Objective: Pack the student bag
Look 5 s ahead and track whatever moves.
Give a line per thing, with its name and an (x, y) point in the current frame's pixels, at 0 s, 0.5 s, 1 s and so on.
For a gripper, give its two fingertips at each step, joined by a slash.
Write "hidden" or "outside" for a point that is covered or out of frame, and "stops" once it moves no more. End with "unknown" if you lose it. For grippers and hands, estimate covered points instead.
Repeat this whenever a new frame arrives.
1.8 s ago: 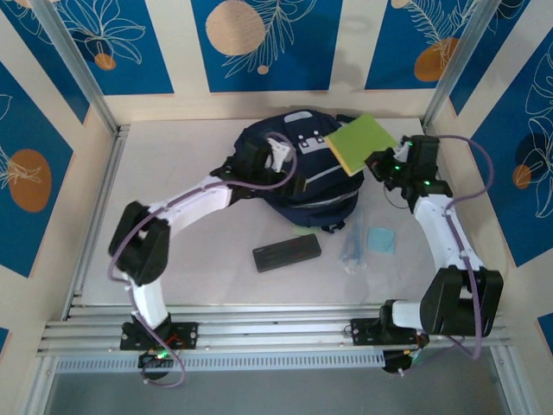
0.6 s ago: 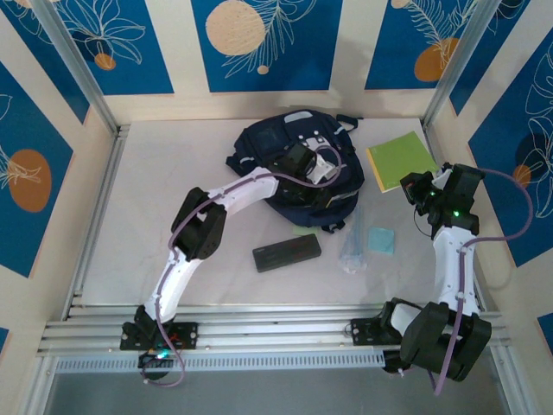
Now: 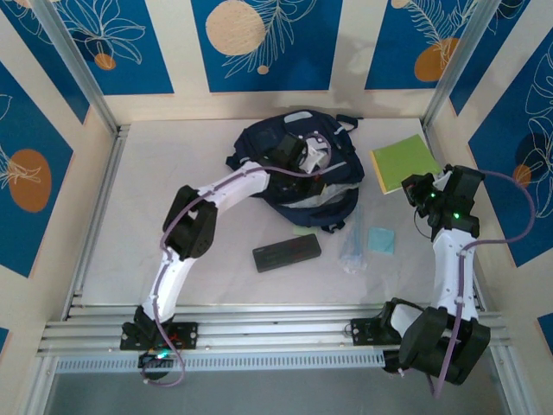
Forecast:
navy blue backpack: (301, 167) (297, 167) (299, 167) (298, 169) (300, 168) (300, 168) (299, 168) (289, 174) (279, 177) stops
green notebook with yellow spine: (405, 163) (388, 169) (321, 169) (308, 161) hidden hidden hidden hidden hidden hidden hidden
robot's left gripper: (324, 189)/(324, 189) (311, 142)/(311, 142) (320, 145)/(321, 145) (316, 144)/(316, 144) (308, 150)/(317, 146) (238, 169)/(251, 160) (248, 166)/(252, 163) (241, 183)/(241, 182) (236, 189)/(236, 189) stops
robot's right gripper: (405, 181)/(405, 181) (390, 185)/(390, 185) (321, 178)/(321, 179) (306, 163)/(312, 176) (335, 184)/(350, 201) (323, 202)/(342, 216) (293, 205)/(310, 215) (292, 208)/(308, 215) (285, 200)/(301, 203) (244, 220)/(260, 220) (241, 217)/(256, 218)

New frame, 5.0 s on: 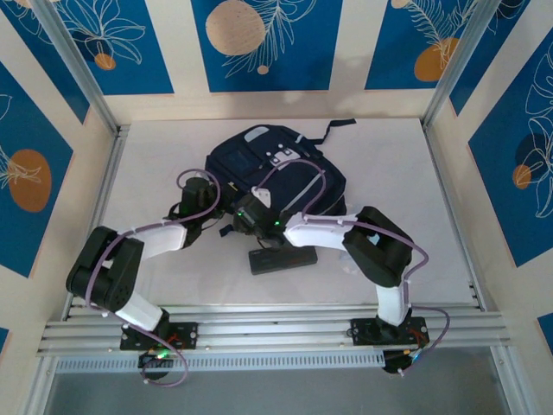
navy blue backpack: (277, 176) (269, 172) (271, 171) (271, 170) (270, 169) (269, 169) (268, 168) (269, 166) (272, 167) (271, 165) (267, 163)
robot's left gripper: (236, 189)/(236, 189) (234, 191)/(234, 191) (234, 189)/(235, 189) (236, 187)/(236, 187) (237, 185)/(238, 185) (237, 185)/(237, 185) (230, 186)/(230, 186) (230, 173)/(230, 173) (225, 185)/(239, 169) (254, 187)/(254, 186) (249, 189)/(250, 188)
robot's right gripper: (241, 217)/(256, 218) (254, 211)/(255, 212) (267, 211)/(268, 211) (258, 217)/(259, 217) (250, 211)/(261, 212) (253, 202)/(253, 202) (260, 218)/(262, 218) (295, 222)/(296, 222) (257, 209)/(258, 209) (252, 219)/(253, 219) (312, 225)/(313, 225)

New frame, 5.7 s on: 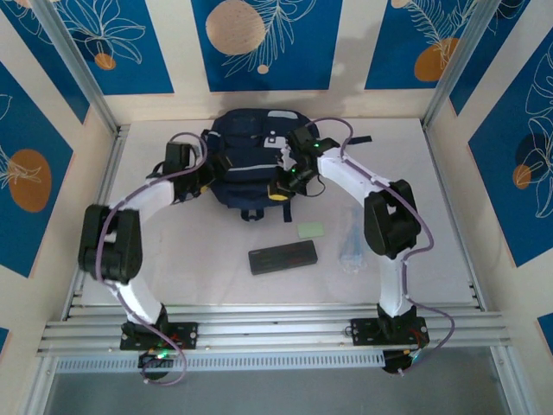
navy blue backpack: (261, 159) (249, 156) (251, 159) (250, 163) (249, 167) (256, 174) (270, 168) (273, 162) (270, 163) (266, 164) (265, 164)
robot's left gripper: (210, 183)/(229, 166) (213, 208)/(224, 184) (230, 195)/(231, 191) (231, 196)/(232, 194) (224, 196)/(226, 194) (219, 207)/(222, 205) (222, 190)/(224, 189) (223, 179)/(229, 178) (221, 179)/(226, 177) (204, 172)/(217, 169) (212, 170)/(227, 167)
robot's right gripper: (271, 196)/(272, 196) (242, 193)/(243, 194) (244, 212)/(245, 212) (293, 212)/(294, 212) (302, 195)/(303, 194) (310, 186)/(321, 188) (288, 180)/(303, 182) (294, 178)/(313, 179) (287, 180)/(304, 182) (261, 187)/(277, 188) (317, 177)/(334, 185)

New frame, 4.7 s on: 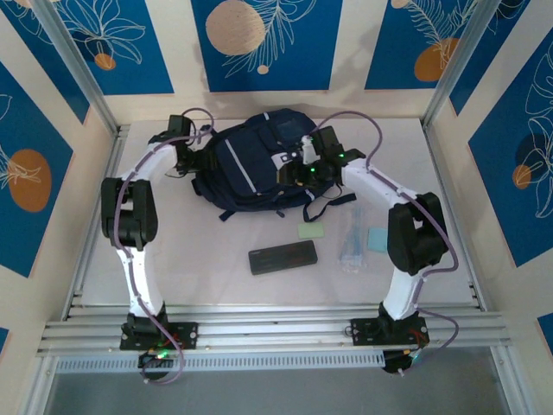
robot's left gripper: (194, 168)/(211, 165) (247, 178)/(258, 173) (269, 190)/(281, 184) (273, 204)/(286, 200) (277, 197)/(284, 192) (280, 196)/(282, 195) (274, 195)/(274, 195) (259, 201)/(259, 201) (240, 192)/(240, 192) (267, 187)/(267, 187) (268, 197)/(268, 197)
robot's right gripper: (281, 180)/(299, 182) (315, 179)/(330, 189) (317, 183)/(318, 184) (316, 183)/(317, 183) (314, 180)/(315, 181) (315, 179)/(315, 180) (314, 182)/(315, 183) (314, 183)/(315, 184) (314, 180)/(315, 182) (295, 165)/(309, 184) (284, 185)/(284, 185)

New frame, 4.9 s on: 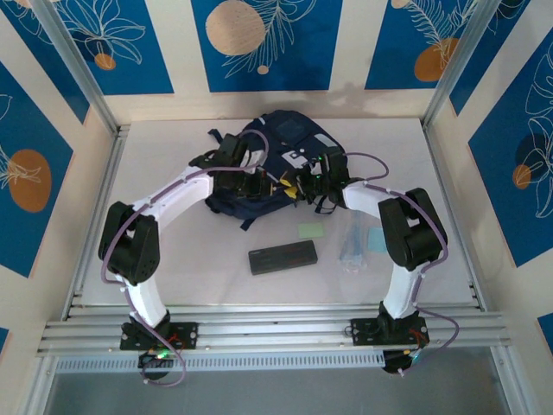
navy blue backpack: (273, 164) (274, 165) (276, 163) (284, 169) (288, 169) (284, 167) (280, 165) (278, 164) (274, 165) stops
green sticky note pad: (310, 230) (310, 230) (310, 230) (327, 234) (331, 236) (332, 236) (332, 236) (332, 236) (332, 236) (332, 236) hidden
robot's left gripper: (272, 193)/(272, 193) (238, 197)/(238, 197) (227, 184)/(227, 184) (275, 203)/(276, 203) (292, 191)/(292, 191) (290, 196)/(290, 196) (261, 206)/(261, 206) (228, 181)/(228, 181) (214, 168)/(225, 164) (199, 190)/(223, 180) (200, 203)/(223, 191)
robot's right gripper: (282, 180)/(285, 187) (288, 184)/(289, 184) (301, 177)/(301, 177) (325, 156)/(337, 162) (325, 182)/(342, 202) (310, 206)/(315, 217) (309, 206)/(310, 207) (306, 203)/(307, 205) (291, 199)/(298, 207) (296, 219)/(322, 228) (279, 248)/(306, 255)

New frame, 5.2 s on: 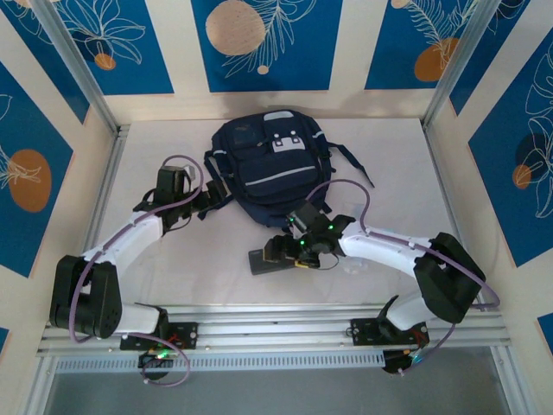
black pencil case: (283, 258) (282, 253) (282, 248) (281, 247) (280, 252) (275, 260) (277, 251) (307, 208) (346, 196) (353, 198) (353, 197)
robot's left gripper: (200, 203)/(223, 191) (189, 201)/(214, 189) (183, 201)/(207, 188) (184, 200)/(208, 188) (187, 200)/(211, 187) (189, 199)/(212, 186) (195, 194)/(214, 185) (232, 172)/(253, 175) (275, 173)/(291, 185) (276, 181)/(290, 194) (286, 181)/(286, 181)
robot's right gripper: (269, 257)/(296, 262) (251, 285)/(275, 275) (227, 265)/(249, 252) (257, 252)/(280, 236) (274, 251)/(296, 234) (268, 276)/(289, 255) (268, 267)/(282, 255) (300, 207)/(317, 209) (341, 194)/(355, 205) (345, 195)/(358, 207) (347, 195)/(360, 206)

